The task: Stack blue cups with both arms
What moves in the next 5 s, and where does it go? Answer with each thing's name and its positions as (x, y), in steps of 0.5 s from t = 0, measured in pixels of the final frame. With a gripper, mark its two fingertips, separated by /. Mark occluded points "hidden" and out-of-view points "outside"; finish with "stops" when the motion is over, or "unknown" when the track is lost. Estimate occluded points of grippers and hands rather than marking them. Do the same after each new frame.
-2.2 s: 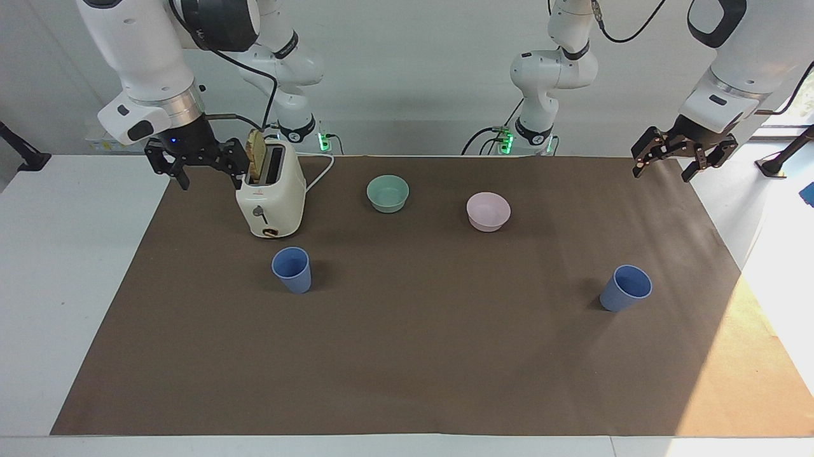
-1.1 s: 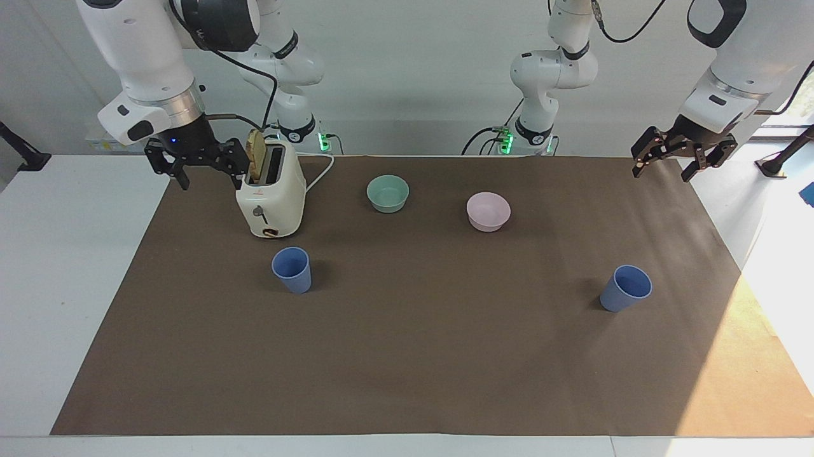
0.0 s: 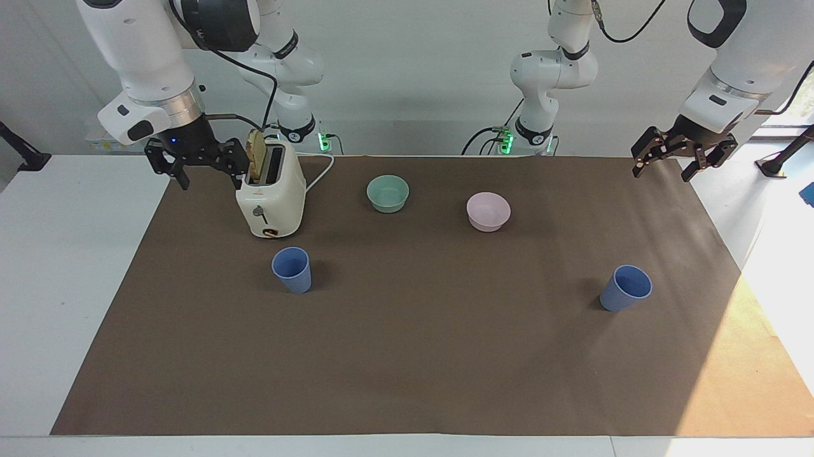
blue cup: (626, 288) (626, 288) (626, 288) (626, 288) (626, 288) (626, 288) (626, 288) (626, 288) (626, 288) (617, 287) (607, 286)
robot's left gripper: (639, 174)/(685, 177) (638, 174)/(684, 177) (638, 174)/(684, 177) (638, 174)/(684, 177) (640, 176)/(687, 179) (653, 210)/(701, 213) (661, 254)/(708, 260) (644, 285)/(686, 292) (632, 282)/(670, 289) (637, 287)/(651, 289) (596, 286)/(598, 286)

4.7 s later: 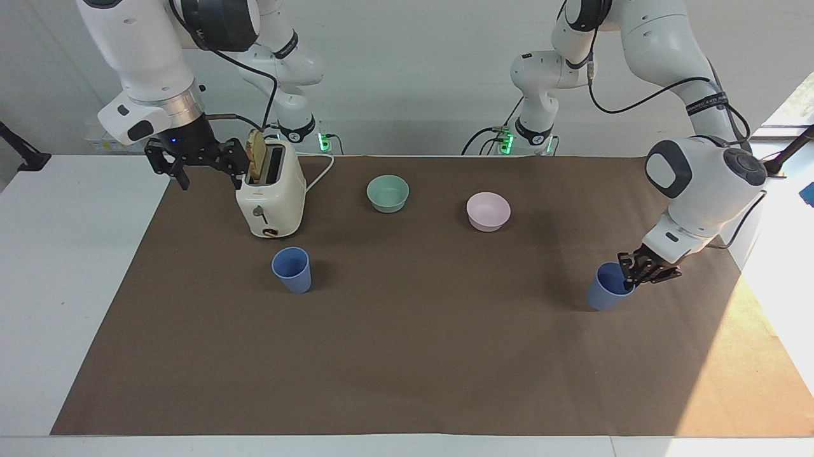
blue cup: (610, 286) (604, 286) (458, 272) (448, 273) stops
blue cup: (293, 269) (293, 269) (293, 269) (293, 269) (293, 269) (293, 269) (293, 269) (293, 269) (293, 269) (297, 263) (303, 236)
robot's left gripper: (634, 287)/(636, 287) (548, 283)/(550, 283) (468, 267)/(470, 267) (455, 263)/(480, 255) (504, 257)/(539, 253) (589, 227)/(628, 229) (624, 203)/(667, 207) (637, 182)/(680, 185) (637, 178)/(681, 180) stops
robot's right gripper: (188, 186)/(237, 186) (188, 186)/(237, 186) (188, 186)/(237, 186) (188, 186)/(237, 186) (186, 186)/(235, 187) (198, 204)/(245, 203) (233, 251)/(273, 250) (244, 260)/(281, 258) (266, 270)/(294, 268) (284, 267)/(285, 267) (287, 238)/(288, 238)

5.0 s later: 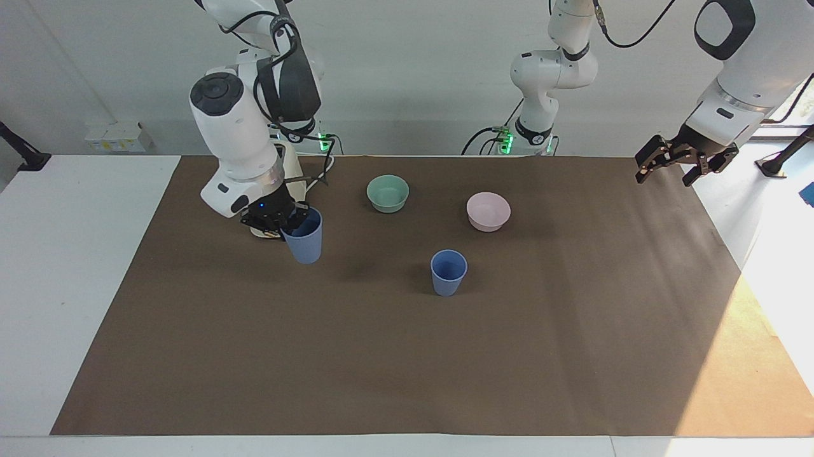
blue cup: (303, 236) (390, 216) (440, 217) (447, 237) (451, 245) (449, 250) (449, 259) (452, 268) stops
robot's right gripper: (287, 238)/(289, 237) (369, 218)/(371, 218) (426, 214)/(428, 214) (430, 237)/(431, 237) (435, 247)/(436, 247) (432, 250)/(433, 250) (424, 255)/(438, 255) (398, 251)/(437, 252) (315, 235)/(359, 235) (227, 210)/(276, 209) (223, 217)/(269, 217)

